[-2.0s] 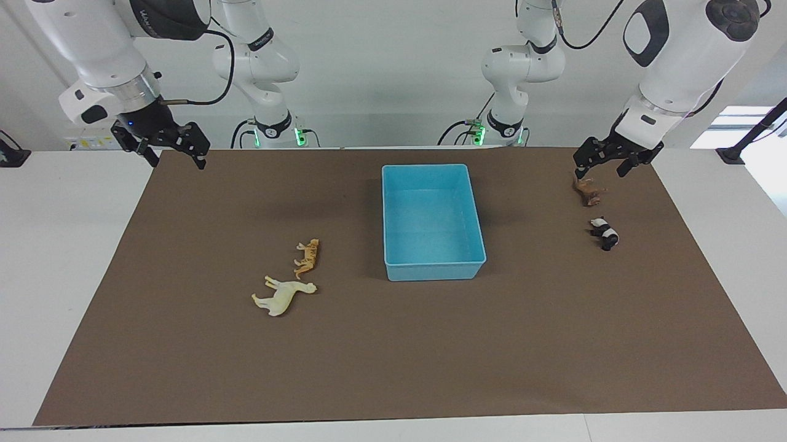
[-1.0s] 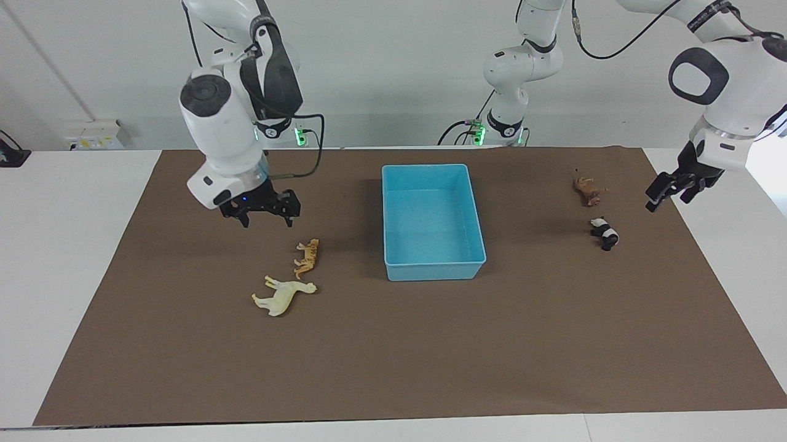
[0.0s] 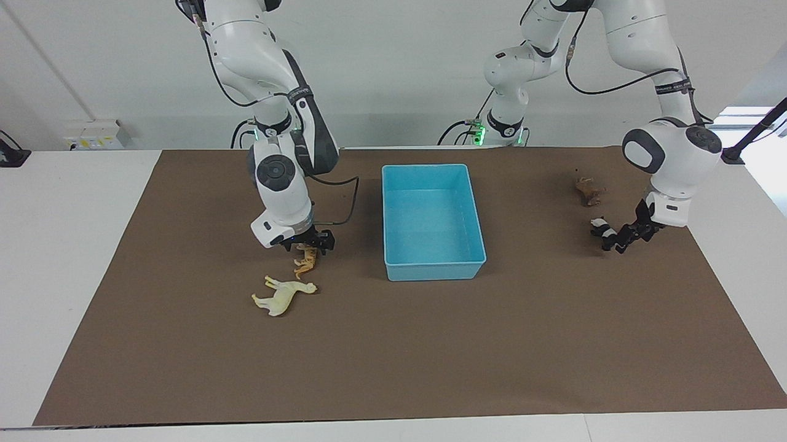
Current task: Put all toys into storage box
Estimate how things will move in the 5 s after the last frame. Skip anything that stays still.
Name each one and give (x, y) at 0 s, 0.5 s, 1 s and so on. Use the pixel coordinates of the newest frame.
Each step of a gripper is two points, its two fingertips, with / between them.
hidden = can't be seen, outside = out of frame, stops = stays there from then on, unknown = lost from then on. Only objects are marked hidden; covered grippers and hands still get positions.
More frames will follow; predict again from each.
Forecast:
orange toy tiger: (307, 257) (307, 257) (304, 257) (326, 241) (416, 207) (439, 211) stops
black and white toy panda: (604, 233) (604, 233) (604, 233) (605, 233) (609, 231) (572, 226) (477, 220) (435, 226) (418, 228) stops
robot's left gripper: (622, 251)/(645, 240) (613, 249)/(636, 238) (599, 246)/(623, 236) (603, 244)/(616, 239) (620, 241)/(633, 234) (584, 238)/(595, 231) (446, 224)/(459, 217) (430, 216)/(456, 204) (557, 211)/(588, 204) (599, 188)/(625, 186) (590, 189)/(615, 185)
robot's right gripper: (290, 250)/(323, 254) (292, 253)/(323, 257) (303, 256)/(313, 257) (320, 240)/(330, 241) (427, 196)/(438, 197) (388, 194)/(423, 201) (290, 243)/(329, 241) (283, 262)/(310, 275) (291, 270)/(308, 293) (293, 273)/(305, 296) (297, 280)/(306, 300)

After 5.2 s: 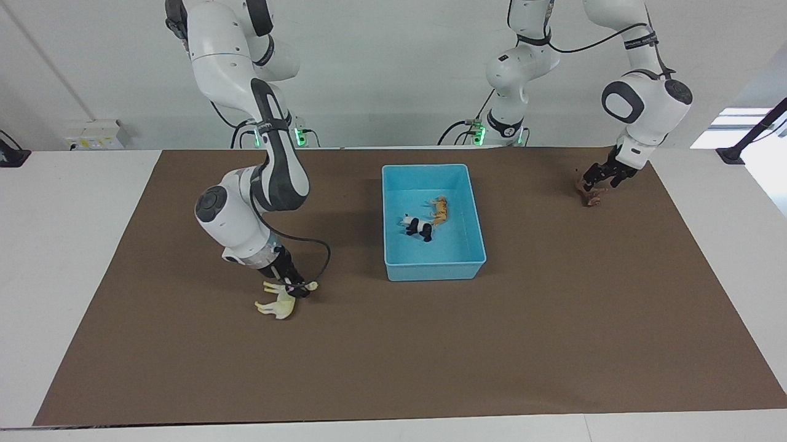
cream toy llama: (284, 298) (310, 289) (414, 223) (420, 231) (416, 243) stops
brown toy lion: (588, 190) (588, 190) (588, 190) (595, 192) (572, 204) (508, 220) (453, 229) (459, 250) stops
robot's left gripper: (588, 190)/(613, 186) (583, 192)/(608, 188) (580, 196)/(604, 192) (583, 199)/(599, 196) (591, 206)/(608, 201) (497, 229)/(513, 219) (441, 225)/(466, 212) (496, 214)/(521, 198) (591, 182)/(621, 171) (599, 177)/(633, 171) (593, 176)/(630, 172)
robot's right gripper: (300, 284)/(306, 296) (319, 271)/(325, 278) (421, 205)/(429, 211) (421, 198)/(436, 209) (348, 178)/(378, 190) (227, 168)/(265, 169) (160, 171)/(204, 172) stops

